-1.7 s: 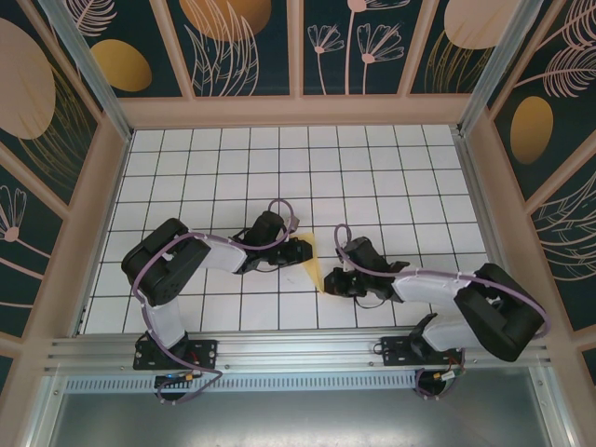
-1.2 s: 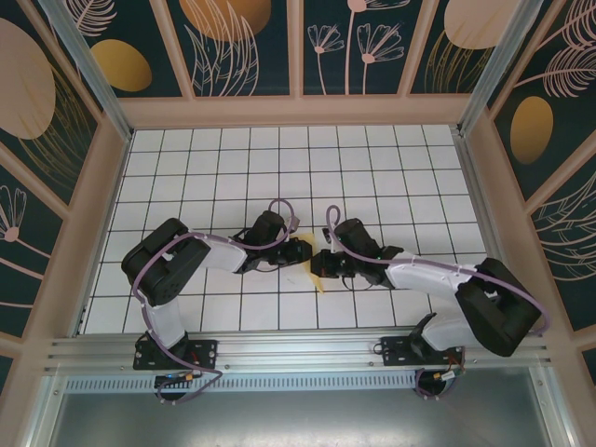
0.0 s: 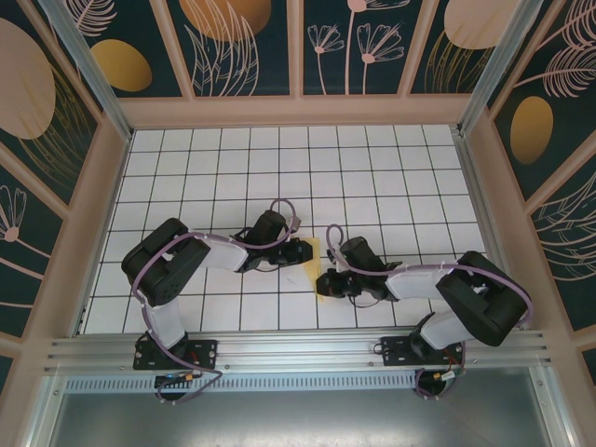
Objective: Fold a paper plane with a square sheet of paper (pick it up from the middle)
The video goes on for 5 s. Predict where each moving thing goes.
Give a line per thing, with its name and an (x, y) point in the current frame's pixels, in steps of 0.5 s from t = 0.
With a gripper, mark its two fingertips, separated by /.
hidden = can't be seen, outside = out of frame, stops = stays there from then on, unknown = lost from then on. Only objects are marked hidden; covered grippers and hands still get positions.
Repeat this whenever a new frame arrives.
yellow paper plane: (310, 258) (308, 259) (304, 254) (302, 253) (302, 253) (302, 253) (302, 254) (304, 255) (304, 252) stops
robot's left gripper: (308, 256)/(313, 255) (308, 256)/(312, 255) (303, 242)/(311, 240) (308, 252)/(314, 250) (308, 256)/(312, 255) (307, 256)/(311, 255) (307, 256)/(311, 255) (307, 256)/(311, 255) (307, 256)/(311, 255) (301, 251)/(307, 249) (295, 241)/(308, 239)
robot's right gripper: (316, 289)/(317, 289) (317, 293)/(318, 293) (309, 284)/(310, 284) (308, 282)/(308, 282) (306, 283)/(307, 283) (306, 287)/(307, 287) (307, 290)/(307, 290) (311, 293)/(312, 293) (304, 278)/(305, 278) stops

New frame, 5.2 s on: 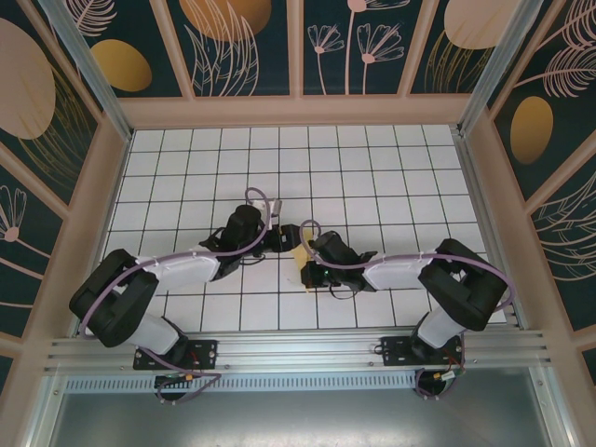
robot's left gripper: (293, 234)/(304, 233) (296, 247)/(300, 246) (298, 248)/(301, 248) (297, 241)/(300, 240) (297, 235)/(301, 234) (298, 230)/(302, 230) (293, 217)/(298, 217) (289, 216)/(294, 215) (277, 201)/(288, 200) (268, 218)/(278, 216) (279, 223)/(288, 222)
robot's right gripper: (304, 277)/(304, 277) (303, 277)/(303, 277) (302, 277)/(303, 277) (303, 279)/(304, 279) (305, 281)/(306, 281) (306, 280)/(307, 280) (308, 280)/(309, 280) (306, 263)/(307, 263) (300, 262)/(301, 262) (295, 264)/(296, 264) (310, 266)/(312, 267)

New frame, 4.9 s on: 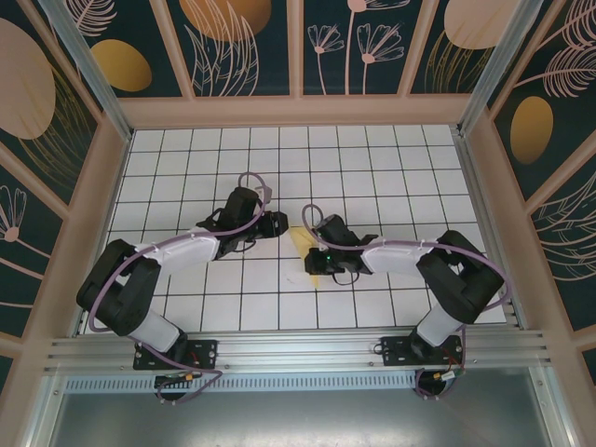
robot's left gripper: (277, 222)/(286, 221) (289, 232)/(296, 231) (296, 233)/(302, 232) (292, 227)/(299, 226) (283, 214)/(292, 213) (274, 209)/(285, 207) (283, 235)/(297, 232) (291, 246)/(304, 242) (289, 251)/(292, 251) (286, 253)/(286, 253) (285, 254)/(286, 253)
robot's right gripper: (308, 266)/(309, 266) (311, 268)/(312, 268) (311, 268)/(312, 268) (312, 268)/(312, 268) (312, 269)/(312, 269) (308, 253)/(311, 253) (329, 236)/(334, 236) (331, 243)/(340, 245) (315, 253)/(326, 255) (306, 253)/(318, 254) (302, 259)/(314, 259)

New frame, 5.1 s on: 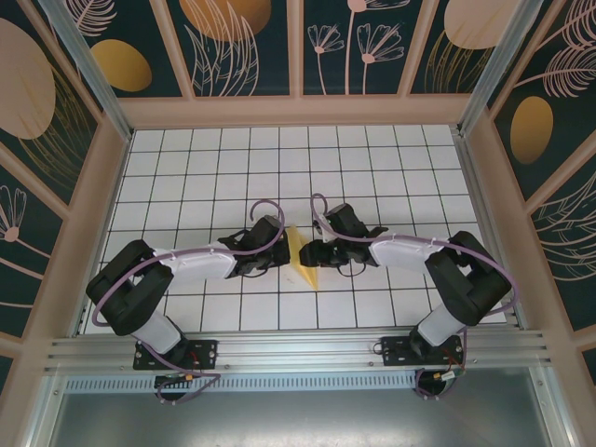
yellow paper plane: (301, 253) (300, 253) (299, 252) (301, 248) (309, 228) stops
robot's left gripper: (285, 254)/(286, 253) (285, 254)/(285, 253) (284, 253)/(285, 253) (279, 252)/(288, 251) (255, 237)/(274, 232) (247, 237)/(266, 233) (246, 237)/(265, 232) (235, 231)/(255, 225) (187, 222)/(220, 210) (145, 226)/(176, 210) (145, 229)/(177, 216)
robot's right gripper: (301, 260)/(313, 260) (298, 261)/(309, 260) (300, 263)/(307, 262) (304, 257)/(305, 257) (312, 234)/(313, 234) (309, 238)/(315, 238) (307, 239)/(313, 239) (300, 223)/(318, 223) (370, 183)/(405, 193) (418, 207)/(449, 220) (404, 207)/(434, 213)

